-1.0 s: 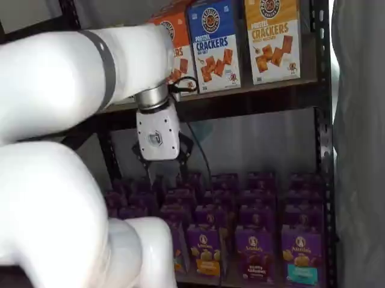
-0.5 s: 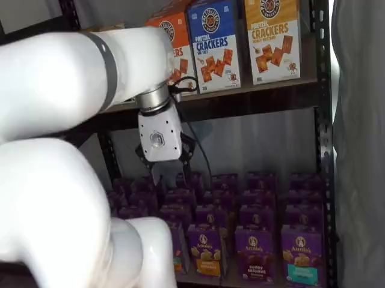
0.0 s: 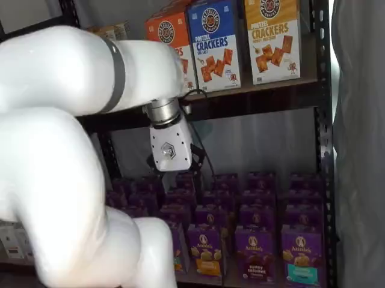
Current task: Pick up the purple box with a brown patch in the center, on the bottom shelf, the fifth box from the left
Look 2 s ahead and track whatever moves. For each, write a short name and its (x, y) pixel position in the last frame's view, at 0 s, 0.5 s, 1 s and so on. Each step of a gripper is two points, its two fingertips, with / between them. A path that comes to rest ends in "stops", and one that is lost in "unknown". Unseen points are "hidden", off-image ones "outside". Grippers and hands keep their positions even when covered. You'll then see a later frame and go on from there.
gripper: (168, 188)/(197, 186) (185, 202)/(212, 201) (198, 214)/(225, 214) (209, 224)/(234, 223) (216, 227)/(240, 227)

